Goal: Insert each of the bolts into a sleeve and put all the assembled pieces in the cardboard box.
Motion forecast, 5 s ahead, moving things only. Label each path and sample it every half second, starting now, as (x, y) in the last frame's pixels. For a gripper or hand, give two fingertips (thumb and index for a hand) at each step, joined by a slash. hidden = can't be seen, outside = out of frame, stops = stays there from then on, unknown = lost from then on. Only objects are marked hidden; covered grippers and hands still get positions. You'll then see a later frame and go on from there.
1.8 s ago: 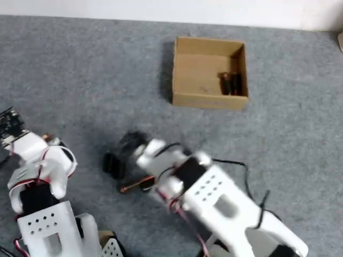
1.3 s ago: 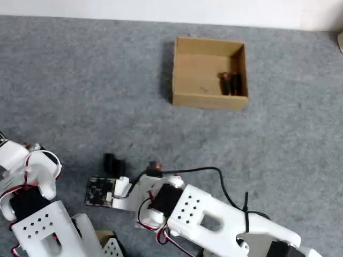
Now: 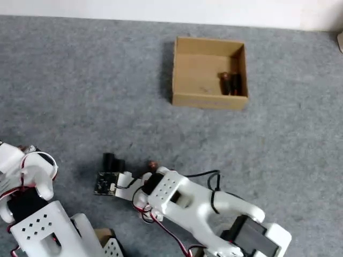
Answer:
copper bolt: (28, 156) (28, 156) (28, 156) (28, 156) (27, 155) (25, 154) (24, 153) (24, 153) (24, 153) (32, 151) (63, 142)
copper bolt: hidden (126, 190) (124, 191) (122, 191) (119, 190) hidden hidden hidden hidden (137, 186) (148, 188)
black sleeve: (119, 169) (119, 169) (119, 169) (119, 169) (118, 167) (117, 166) (117, 166) (117, 166) (117, 166) hidden (125, 160)
left gripper: (23, 153)/(29, 149) (23, 153)/(29, 149) (23, 153)/(29, 149) (23, 153)/(29, 149) (22, 152)/(29, 148) (20, 150)/(27, 147) (19, 150)/(26, 146) (19, 150)/(26, 146) (19, 150)/(26, 146) (26, 147)/(33, 144) (57, 138)/(65, 135)
right gripper: (143, 196)/(147, 179) (139, 194)/(145, 178) (136, 194)/(143, 179) (134, 193)/(141, 179) (132, 191)/(139, 179) (128, 193)/(134, 182) (127, 194)/(132, 184) (127, 194)/(132, 183) (133, 190)/(138, 180) (144, 179)/(151, 170) (151, 166)/(160, 159)

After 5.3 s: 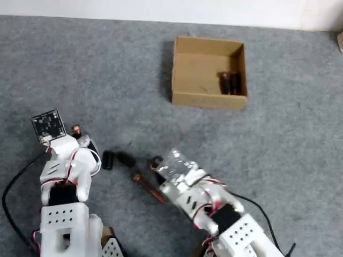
copper bolt: (167, 175) (199, 167) stops
right gripper: (156, 170)/(166, 163) (209, 177)/(219, 172) (219, 172)/(229, 168) (217, 175)/(227, 170) (215, 176)/(225, 172) (214, 176)/(224, 172) (212, 176)/(222, 172) (215, 176)/(226, 173) (221, 175)/(232, 174) stops

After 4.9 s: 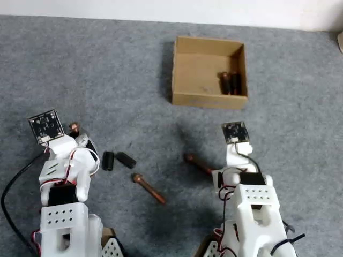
copper bolt: (80, 138) (80, 138) (80, 138) (80, 138) (122, 119) (157, 113) (176, 123) (180, 121) (185, 130) (193, 140) (199, 143)
black sleeve: hidden hidden hidden (227, 153) (217, 147) (201, 135) (185, 145) (185, 146) (189, 146) (194, 145) (198, 143)
left gripper: (73, 133)/(81, 131) (73, 133)/(81, 131) (73, 133)/(81, 131) (73, 133)/(81, 131) (115, 109)/(124, 107) (148, 102)/(158, 98) (169, 110)/(178, 108) (174, 108)/(182, 107) (179, 121)/(188, 119) (181, 132)/(199, 132) (178, 134)/(208, 138)
right gripper: (221, 175)/(232, 174) (220, 177)/(230, 175) (220, 176)/(231, 174) (223, 161)/(234, 158) (212, 152)/(223, 147) (195, 138)/(207, 133) (180, 148)/(191, 141) (180, 149)/(191, 142) (183, 148)/(194, 141) (189, 146)/(200, 140) (193, 145)/(205, 140)

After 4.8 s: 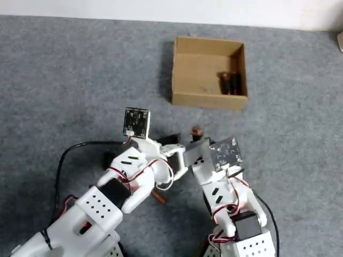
copper bolt: (199, 143) (199, 143) (200, 145) (209, 131) (223, 70) (217, 63) (215, 79) (215, 82) stops
black sleeve: (198, 143) (198, 143) (200, 144) (208, 130) (222, 68) (217, 61) (215, 75) (215, 78) stops
left gripper: (178, 137)/(208, 140) (178, 131)/(209, 135) (153, 117)/(165, 116) (133, 109)/(138, 107) (127, 108)/(132, 106) (126, 108)/(131, 106) (128, 108)/(133, 105) (125, 107)/(130, 105) (122, 107)/(127, 104) stops
right gripper: (193, 145)/(205, 140) (193, 145)/(205, 140) (194, 145)/(206, 140) (202, 131)/(214, 126) (217, 70)/(228, 66) (212, 64)/(223, 60) (208, 69)/(226, 65) (215, 62)/(233, 58) (220, 62)/(237, 58) (211, 103)/(228, 97) (202, 144)/(220, 135)
human hand: outside outside outside outside (304, 254)/(316, 248) (264, 240)/(279, 228) (242, 238)/(268, 235) outside outside outside outside

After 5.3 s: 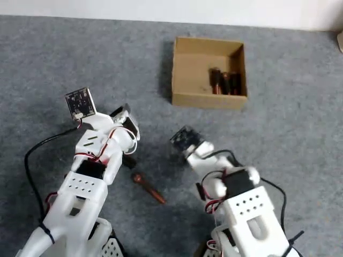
copper bolt: hidden hidden hidden hidden (201, 167) (202, 167) (212, 159) (219, 155) (217, 156) (212, 157) (205, 163)
left gripper: (122, 107)/(127, 104) (114, 106)/(119, 104) (111, 107)/(116, 104) (130, 114)/(135, 111) (156, 132)/(163, 130) (183, 155)/(194, 162) (192, 150)/(207, 155) (199, 149)/(217, 151) (201, 149)/(217, 151) (203, 147)/(215, 149) (202, 150)/(211, 153)
right gripper: (197, 168)/(214, 158) (193, 173)/(212, 162) (193, 176)/(213, 166) (210, 173)/(231, 168) (228, 168)/(250, 169) (242, 163)/(266, 169) (252, 157)/(276, 167) (256, 154)/(279, 164) stops

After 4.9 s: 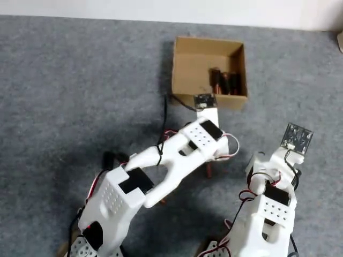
copper bolt: (208, 160) (188, 167) (156, 143) (125, 128) (72, 137) (36, 153) (21, 163) (21, 163) (21, 163) (16, 148) (50, 125)
black sleeve: (125, 160) (125, 160) hidden (125, 160) (125, 160) hidden hidden hidden hidden hidden (159, 128)
left gripper: (204, 147)/(213, 148) (190, 156)/(198, 160) (156, 132)/(164, 135) (124, 120)/(132, 122) (68, 134)/(76, 133) (30, 153)/(39, 148) (16, 162)/(24, 157) (16, 162)/(24, 157) (16, 162)/(24, 157) (11, 147)/(20, 143) (46, 118)/(57, 115)
right gripper: (258, 154)/(281, 165) (258, 154)/(281, 165) (256, 154)/(280, 165) (249, 153)/(273, 161) (231, 157)/(255, 158) (186, 163)/(207, 153) (128, 170)/(145, 147) (117, 167)/(130, 150) (121, 164)/(129, 154) (140, 132)/(149, 124) (153, 133)/(163, 125)

